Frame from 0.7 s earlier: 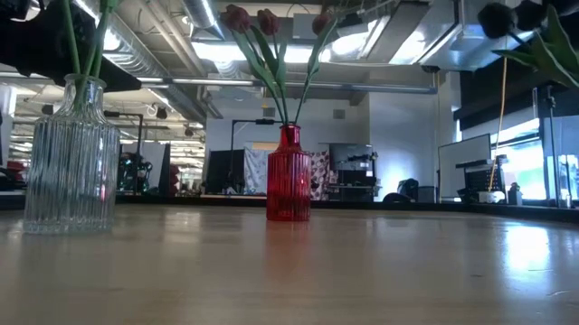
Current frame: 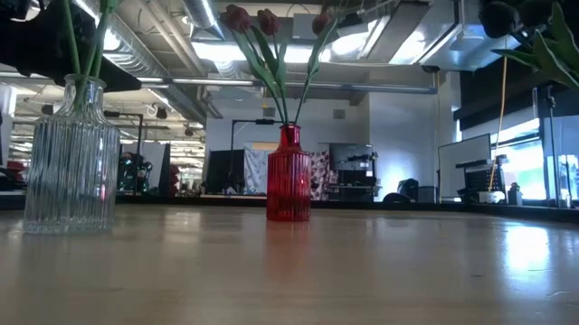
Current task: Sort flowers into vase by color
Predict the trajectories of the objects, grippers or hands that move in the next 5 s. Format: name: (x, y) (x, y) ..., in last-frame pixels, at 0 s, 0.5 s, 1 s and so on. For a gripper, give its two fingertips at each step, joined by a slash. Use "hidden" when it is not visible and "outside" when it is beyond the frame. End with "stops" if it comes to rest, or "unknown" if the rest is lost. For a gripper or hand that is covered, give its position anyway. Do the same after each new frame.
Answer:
black tulips with green leaves: (546, 44) (553, 37) (561, 31) (564, 28) (550, 38) stops
robot's left gripper: (140, 88)/(140, 88) (141, 89)/(141, 89) (141, 89)/(141, 89) (141, 89)/(141, 89) (141, 83)/(141, 83) (149, 75)/(149, 75) (129, 25)/(129, 25) (126, 59)/(126, 59) stops
robot's right gripper: outside/(475, 1) (503, 44)/(505, 45) (507, 47)/(509, 48) (478, 88)/(480, 89) (459, 115)/(461, 115) (456, 119)/(458, 120) stops

